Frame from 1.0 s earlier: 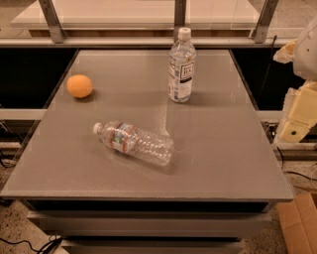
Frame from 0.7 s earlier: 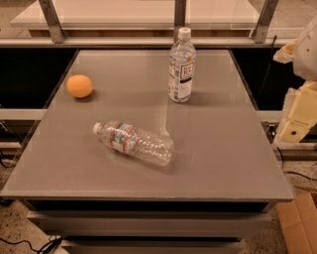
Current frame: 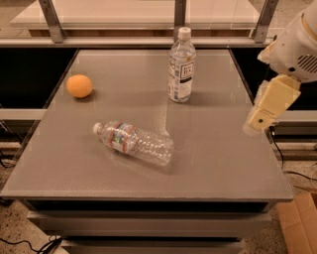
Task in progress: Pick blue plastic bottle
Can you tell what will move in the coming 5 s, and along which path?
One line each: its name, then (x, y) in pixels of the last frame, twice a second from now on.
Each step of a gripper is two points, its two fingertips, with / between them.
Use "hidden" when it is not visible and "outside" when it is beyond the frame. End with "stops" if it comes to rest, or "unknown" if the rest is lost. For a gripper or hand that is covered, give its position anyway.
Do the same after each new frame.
clear plastic bottle with blue and white label: (182, 67) (182, 67) (182, 67) (182, 67) (182, 67) (182, 67) (179, 68) (176, 69) (172, 69) (176, 58) (180, 47)
robot gripper: (249, 130)/(260, 58) (226, 119)/(243, 60) (203, 107)/(227, 61) (192, 98)/(219, 55) (180, 92)/(204, 55) (170, 90)/(193, 55) (166, 86)/(186, 56) (165, 82)/(180, 58) (163, 77)/(174, 60) (168, 67)/(178, 49) (172, 57)/(181, 38)

